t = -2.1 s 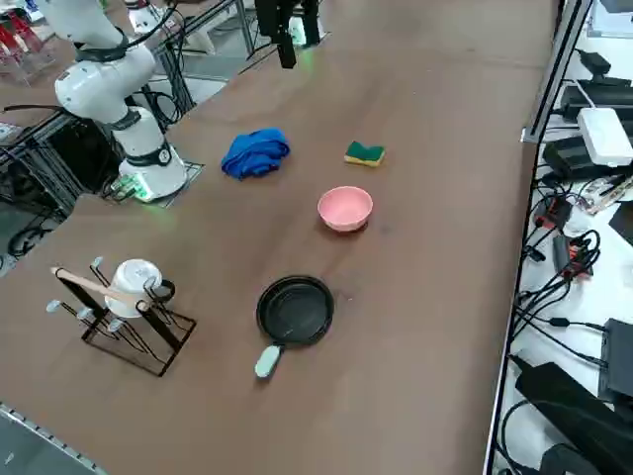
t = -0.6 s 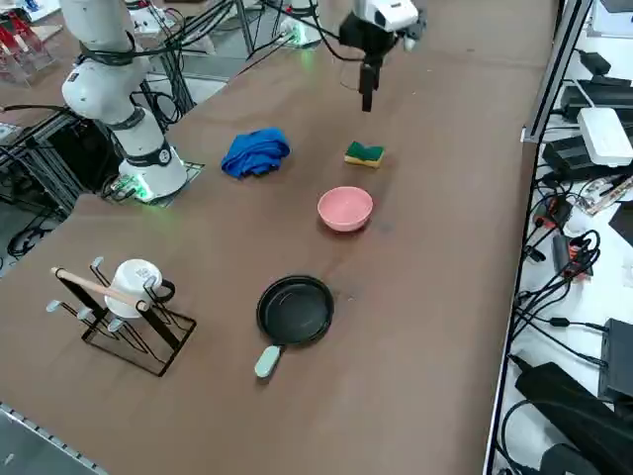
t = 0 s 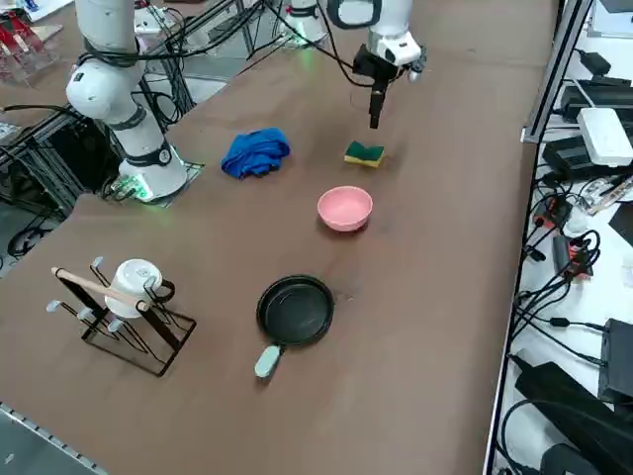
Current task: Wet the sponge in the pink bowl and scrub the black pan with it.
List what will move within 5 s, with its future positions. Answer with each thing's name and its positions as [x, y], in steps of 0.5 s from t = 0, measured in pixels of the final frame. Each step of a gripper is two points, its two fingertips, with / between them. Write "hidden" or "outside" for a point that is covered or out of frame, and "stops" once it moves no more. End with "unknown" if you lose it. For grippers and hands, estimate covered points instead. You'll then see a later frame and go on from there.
green and yellow sponge: [364, 154] [364, 154] [364, 154] [366, 154] [369, 153] [366, 158] [357, 169] [348, 187] [342, 200] [340, 206] [340, 207]
gripper: [373, 128]/[378, 109] [368, 147]/[373, 129] [363, 156]/[367, 139] [360, 161]/[364, 148] [365, 157]/[365, 155] [368, 146]/[369, 144] [354, 169]/[355, 168] [344, 189]/[345, 187] [340, 201]/[340, 200] [337, 211]/[338, 210] [338, 212]/[339, 211]

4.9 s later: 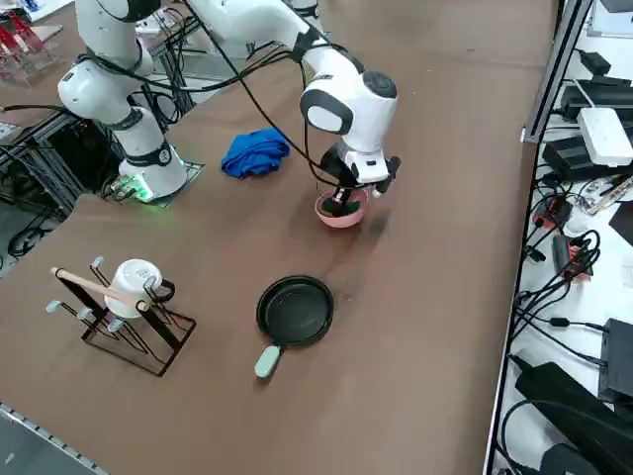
green and yellow sponge: [340, 208] [339, 204] [339, 201] [329, 219] [309, 258] [288, 295] [282, 316] [293, 324] [294, 310] [285, 317] [280, 326]
gripper: [338, 212]/[339, 211] [339, 208]/[340, 207] [338, 194]/[339, 193] [327, 215]/[327, 214] [303, 261]/[304, 259] [282, 294]/[283, 292] [272, 320]/[272, 318] [289, 329]/[289, 326] [293, 305]/[293, 302] [275, 311]/[275, 308] [280, 333]/[280, 331]

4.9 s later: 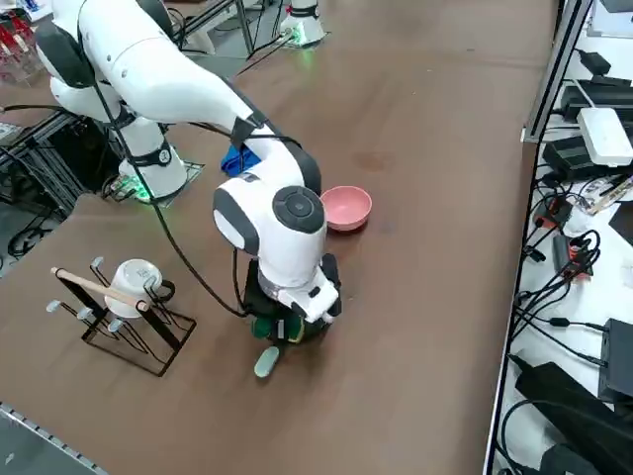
green and yellow sponge: [278, 329] [285, 318] [291, 307] [290, 309] [280, 323] [297, 319] [298, 302] [292, 281] [322, 230] [356, 181] [362, 167]
gripper: [275, 330]/[275, 328] [294, 331]/[293, 329] [299, 308]/[299, 306] [282, 304]/[282, 301] [276, 327]/[276, 324] [291, 330]/[291, 328] [301, 302]/[301, 300] [283, 286]/[283, 284] [319, 235]/[319, 233] [358, 173]/[358, 171] [371, 148]/[371, 147]

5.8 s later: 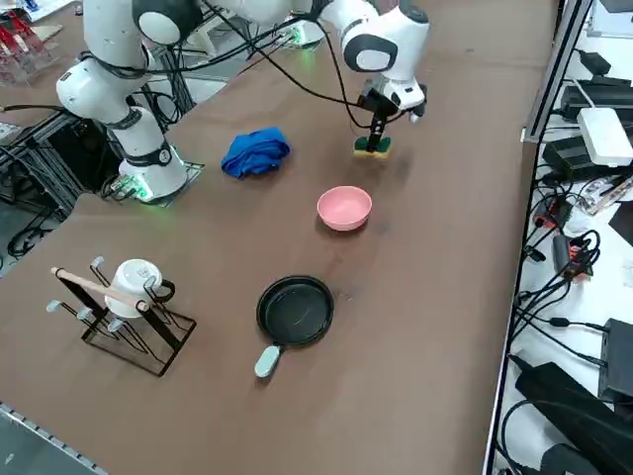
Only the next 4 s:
gripper: [370, 148]/[371, 147] [366, 156]/[367, 152] [363, 164]/[366, 151] [373, 158]/[377, 138] [382, 131]/[390, 112] [365, 109]/[374, 90] [335, 79]/[351, 59] [310, 73]/[333, 51] [282, 47]/[307, 25]

